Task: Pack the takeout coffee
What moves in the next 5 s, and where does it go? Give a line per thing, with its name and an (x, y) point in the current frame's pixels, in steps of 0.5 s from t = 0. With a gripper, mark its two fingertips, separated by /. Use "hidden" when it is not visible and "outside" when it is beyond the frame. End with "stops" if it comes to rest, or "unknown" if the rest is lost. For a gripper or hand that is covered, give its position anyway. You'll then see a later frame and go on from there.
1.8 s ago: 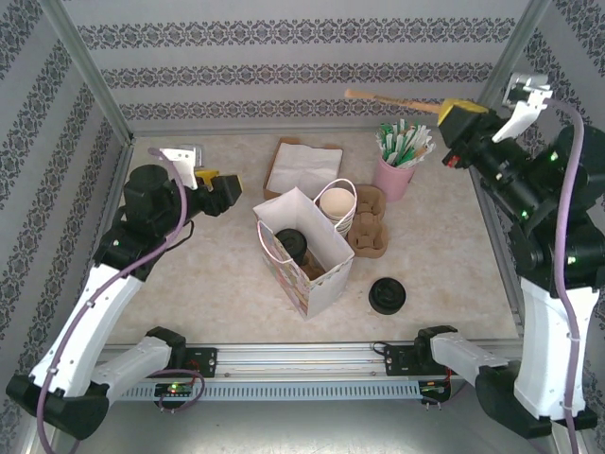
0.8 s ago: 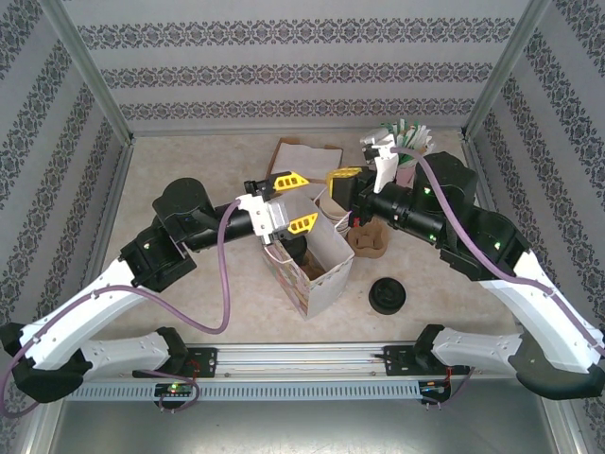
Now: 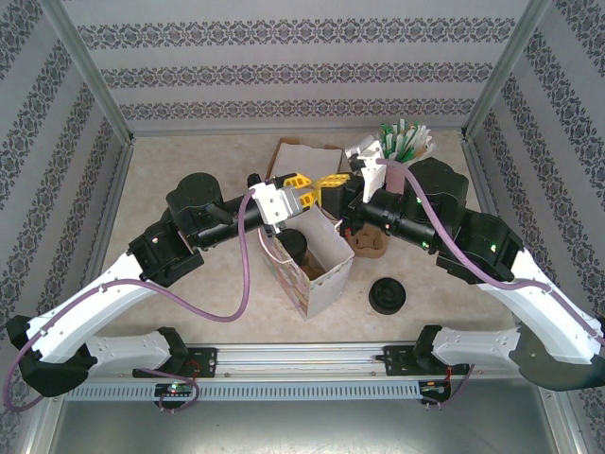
brown paper-wrapped straw: (308, 190) (310, 194) (312, 199) (315, 206) (320, 227) (322, 235) hidden hidden hidden hidden hidden
white paper bag: (304, 253) (304, 253) (304, 253) (304, 253) (309, 254) (311, 254) (298, 260) (282, 267) stops
robot's left gripper: (313, 183)/(316, 192) (312, 181)/(318, 196) (319, 186)/(320, 189) (326, 184)/(326, 184) (330, 195)/(330, 195) (334, 205)/(335, 206) (329, 203)/(335, 211) (315, 168)/(327, 181) (246, 121)/(259, 124) (231, 130)/(238, 125) (265, 132)/(271, 127)
robot's right gripper: (316, 185)/(316, 185) (316, 184)/(316, 183) (315, 185)/(317, 183) (332, 183)/(365, 166) (360, 179)/(400, 171) (359, 181)/(400, 176) (360, 181)/(402, 176) (362, 183)/(404, 178) (359, 180)/(401, 176) (355, 170)/(393, 172) (369, 189)/(404, 193)

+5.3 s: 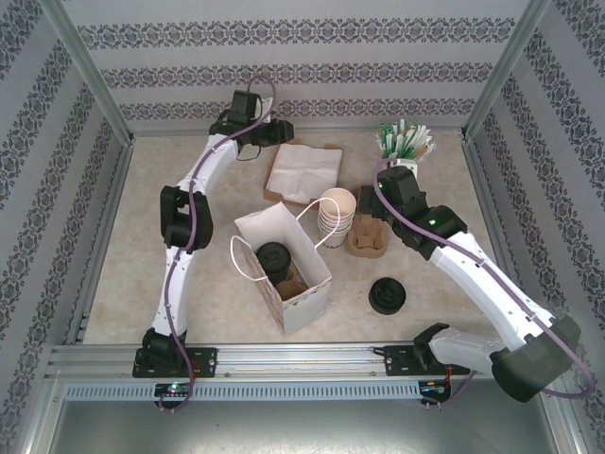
white napkin: (303, 172) (303, 172) (291, 171) (286, 170) (284, 164) (282, 143) (286, 117) (296, 101) (315, 99) (335, 103) (342, 115)
cardboard napkin tray: (303, 173) (303, 173) (290, 173) stops
robot's left gripper: (283, 135)/(292, 133) (282, 159)/(292, 159) (266, 163)/(278, 165) (270, 165)/(272, 166) (273, 160)/(273, 161) (271, 120)/(271, 120) (267, 103)/(268, 103) (274, 83)/(275, 83) (291, 72)/(292, 73) (306, 73)/(306, 73) (309, 84)/(310, 84)
robot's right gripper: (369, 193)/(404, 197) (363, 197)/(397, 200) (364, 196)/(399, 199) (364, 196)/(398, 199) (367, 193)/(401, 198) (367, 183)/(402, 186) (352, 175)/(389, 166) (325, 171)/(360, 158) (326, 172)/(359, 157) (335, 191)/(369, 174) (335, 171)/(364, 154)

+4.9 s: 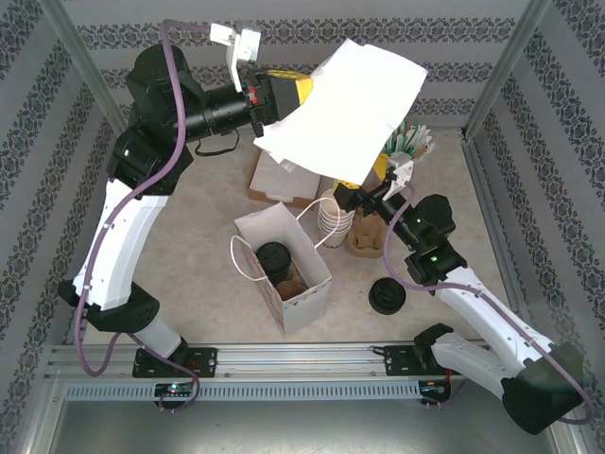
white napkin: (342, 113) (342, 122) (338, 130) (331, 149) (324, 176) (324, 189) (338, 181) (339, 177) (337, 167) stops
robot's left gripper: (310, 82)/(310, 82) (310, 91)/(310, 91) (308, 93)/(308, 94) (312, 113)/(312, 114) (280, 122)/(298, 136) (291, 131)/(308, 145) (269, 145)/(288, 169) (269, 162)/(288, 195) (264, 163)/(283, 200) (278, 172)/(293, 207) (271, 173)/(286, 209)
robot's right gripper: (337, 174)/(368, 158) (327, 162)/(350, 137) (318, 176)/(329, 155) (331, 177)/(331, 176) (330, 181)/(331, 180) (329, 181)/(329, 180) (337, 165)/(338, 164) (339, 162)/(340, 161) (340, 145)/(341, 144) (342, 139)/(342, 138) (337, 133)/(338, 132)

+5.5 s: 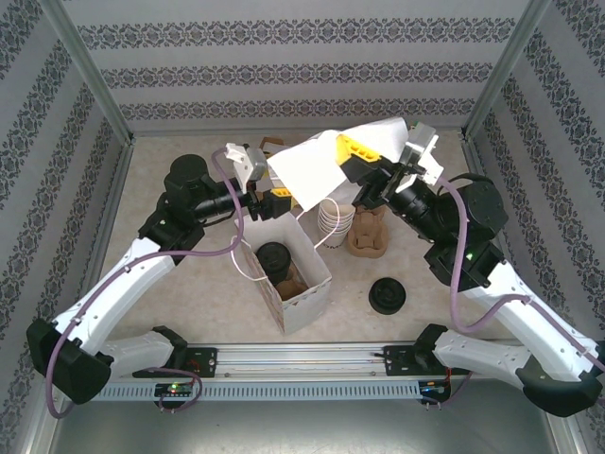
white napkin: (337, 162) (337, 175) (331, 179) (327, 173) (323, 165) (310, 162) (303, 165) (297, 179) (288, 198) (288, 226) (291, 244)
robot's left gripper: (285, 164)/(298, 189) (299, 160)/(299, 160) (303, 131)/(304, 132) (290, 110)/(290, 111) (285, 116)/(285, 116) (300, 140)/(300, 141) (308, 149)/(308, 150) (303, 150)/(304, 163) (223, 151)/(246, 171) (214, 162)/(241, 172) (218, 169)/(245, 176)
robot's right gripper: (339, 138)/(340, 137) (353, 153)/(353, 152) (341, 185)/(348, 178) (331, 208)/(365, 188) (341, 195)/(379, 163) (299, 171)/(333, 136) (291, 166)/(319, 132) (303, 167)/(306, 162) (290, 197)/(292, 194) (291, 223)/(293, 222) (297, 242)/(299, 242)

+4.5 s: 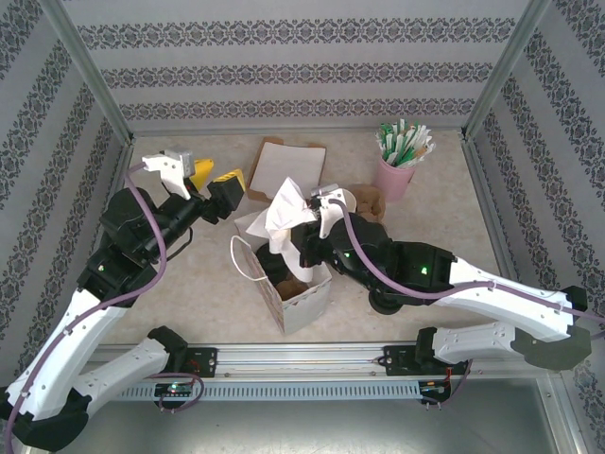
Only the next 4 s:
white napkin: (288, 226) (291, 244) (287, 256) (285, 258) stops
robot's left gripper: (214, 163)/(241, 172) (218, 169)/(245, 176) (217, 174)/(244, 180) (215, 176)/(243, 182) (214, 175)/(243, 181) (196, 167)/(237, 174) (150, 180)/(188, 171) (162, 216)/(195, 210) (171, 216)/(204, 214)
robot's right gripper: (292, 223)/(294, 223) (297, 243)/(299, 242) (294, 260)/(296, 259) (283, 259)/(303, 250) (276, 244)/(307, 231) (293, 215)/(329, 199) (408, 171)/(451, 176) (403, 209)/(437, 213) (394, 204)/(427, 206)

